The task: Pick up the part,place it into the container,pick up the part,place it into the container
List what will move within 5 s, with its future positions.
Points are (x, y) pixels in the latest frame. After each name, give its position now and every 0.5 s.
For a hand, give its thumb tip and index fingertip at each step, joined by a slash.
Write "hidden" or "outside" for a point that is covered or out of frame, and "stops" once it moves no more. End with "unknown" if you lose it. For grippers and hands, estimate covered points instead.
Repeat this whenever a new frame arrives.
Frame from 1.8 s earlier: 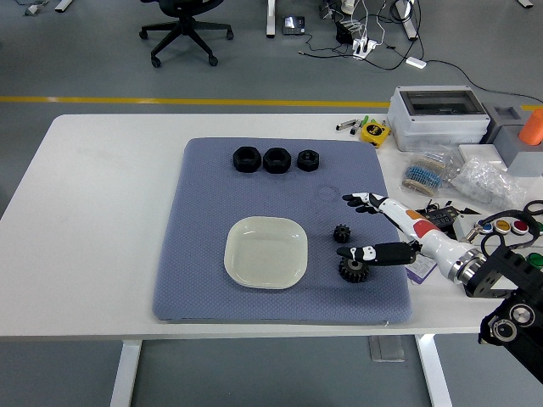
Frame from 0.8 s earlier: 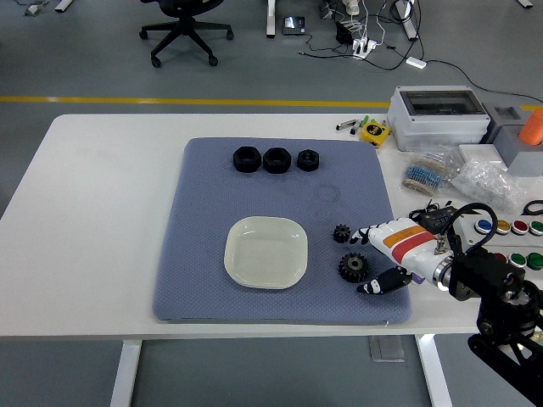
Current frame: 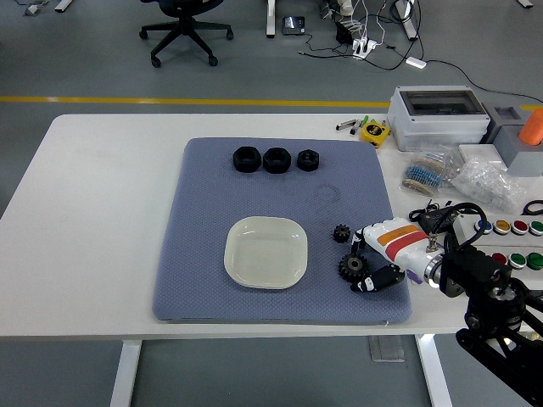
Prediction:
large black gear: (354, 268) (350, 265) (343, 260) (315, 245) (265, 238) (262, 257) (264, 262) stops
five-fingered robot hand: (352, 287)/(354, 253) (347, 282)/(352, 252) (340, 276)/(348, 248) (312, 263)/(319, 233) (265, 257)/(266, 225) (258, 257)/(255, 212) (297, 253)/(297, 213) (336, 249)/(341, 218) (337, 245)/(343, 221) (337, 242)/(344, 225) (337, 245)/(343, 230)

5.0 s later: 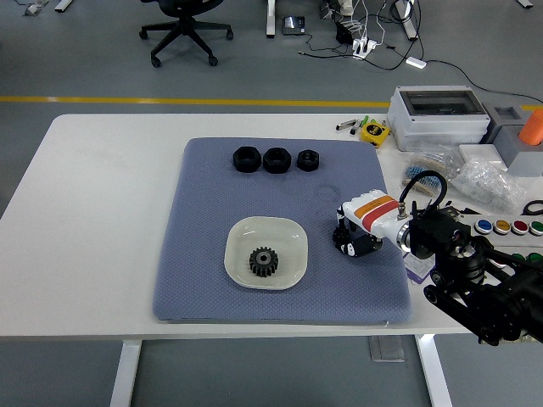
small black gear: (341, 236) (333, 224) (301, 223) (268, 242) (259, 254) stops
five-fingered robot hand: (337, 245)/(343, 230) (327, 234)/(337, 218) (292, 233)/(307, 216) (261, 247)/(274, 228) (253, 256)/(265, 231) (257, 230)/(272, 201) (288, 166)/(301, 135) (361, 121)/(352, 101) (416, 118)/(390, 109) (444, 121)/(414, 114) (454, 126)/(420, 119)

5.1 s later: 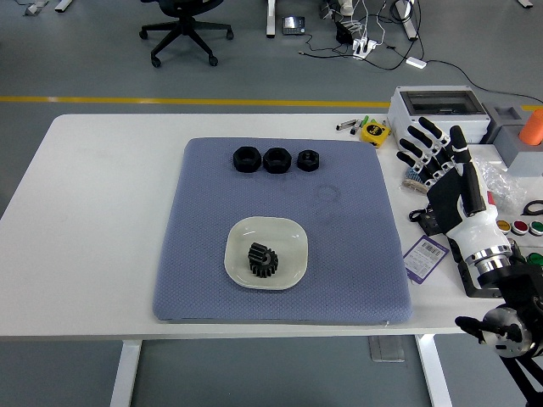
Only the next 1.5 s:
five-fingered robot hand: (455, 127)/(421, 120) (453, 137)/(419, 131) (450, 145)/(417, 139) (447, 148)/(415, 142)

